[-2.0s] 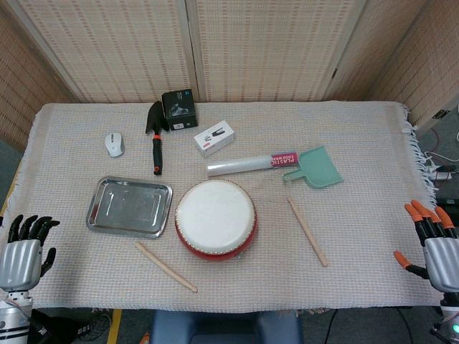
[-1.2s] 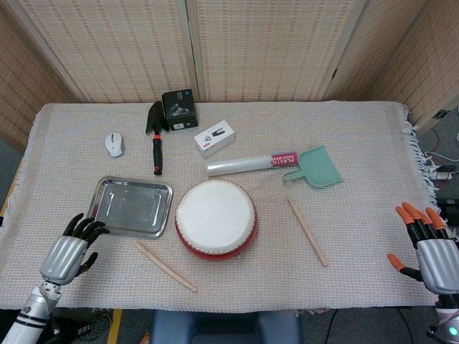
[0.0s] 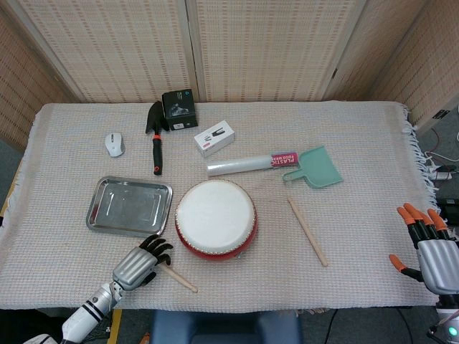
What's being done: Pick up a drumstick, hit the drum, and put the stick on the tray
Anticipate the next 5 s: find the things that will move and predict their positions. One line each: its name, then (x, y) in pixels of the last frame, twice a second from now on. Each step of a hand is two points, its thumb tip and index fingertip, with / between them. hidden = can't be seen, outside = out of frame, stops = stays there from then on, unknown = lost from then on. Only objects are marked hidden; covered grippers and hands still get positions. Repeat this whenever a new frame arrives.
wooden drumstick: (166, 267) (166, 267) (164, 270) (162, 272) (154, 267) (131, 257) (121, 252) (121, 248) (118, 246) (118, 255) (119, 259)
left robot hand: (155, 274)/(169, 263) (161, 274)/(173, 269) (163, 273)/(169, 271) (161, 274)/(168, 272) (153, 270)/(156, 265) (136, 261)/(135, 252) (124, 257)/(126, 245) (123, 252)/(120, 241) (121, 249)/(116, 239) (124, 251)/(119, 241) (129, 257)/(124, 246)

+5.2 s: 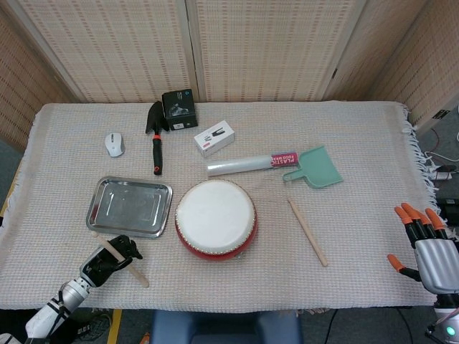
wooden drumstick: (120, 259) (122, 261) (125, 264) (126, 270) (128, 277) (131, 278) (131, 279) (135, 273) (133, 249) (143, 220) (162, 203)
left robot hand: (131, 259)/(126, 248) (136, 265)/(130, 254) (143, 274)/(132, 264) (150, 284)/(135, 276) (156, 290)/(137, 285) (157, 285)/(138, 287) (155, 281)/(138, 287) (156, 278)/(139, 283) (146, 256)/(134, 257) (148, 222)/(140, 223) (164, 205)/(157, 206)

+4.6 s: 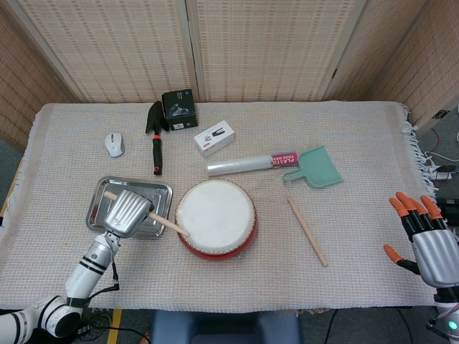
wooden drumstick: (146, 214) (166, 200) (162, 195) (162, 193) (160, 192) (162, 191) (166, 189) (166, 192) stops
left robot hand: (149, 215)/(142, 216) (167, 202)/(161, 203) (164, 197)/(157, 199) (164, 195)/(157, 197) (162, 193)/(155, 197) (164, 191)/(157, 195) (167, 189)/(159, 194) (167, 194)/(160, 197) (166, 196)/(158, 198) (165, 193)/(156, 196) (162, 195)/(154, 197)

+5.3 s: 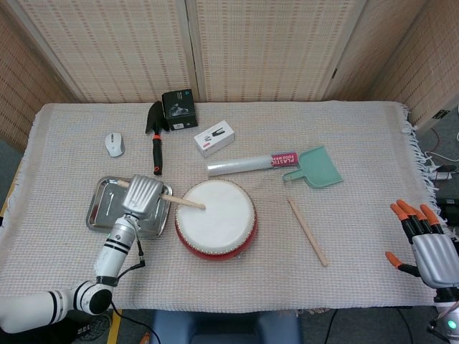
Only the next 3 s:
wooden drumstick: (161, 196) (140, 193) (131, 200) (137, 204) (142, 207) stops
left robot hand: (160, 198)/(153, 199) (140, 195)/(133, 198) (131, 201)/(127, 201) (134, 207)/(143, 191) (136, 214)/(148, 178) (124, 206)/(131, 169) (83, 215)/(86, 180)

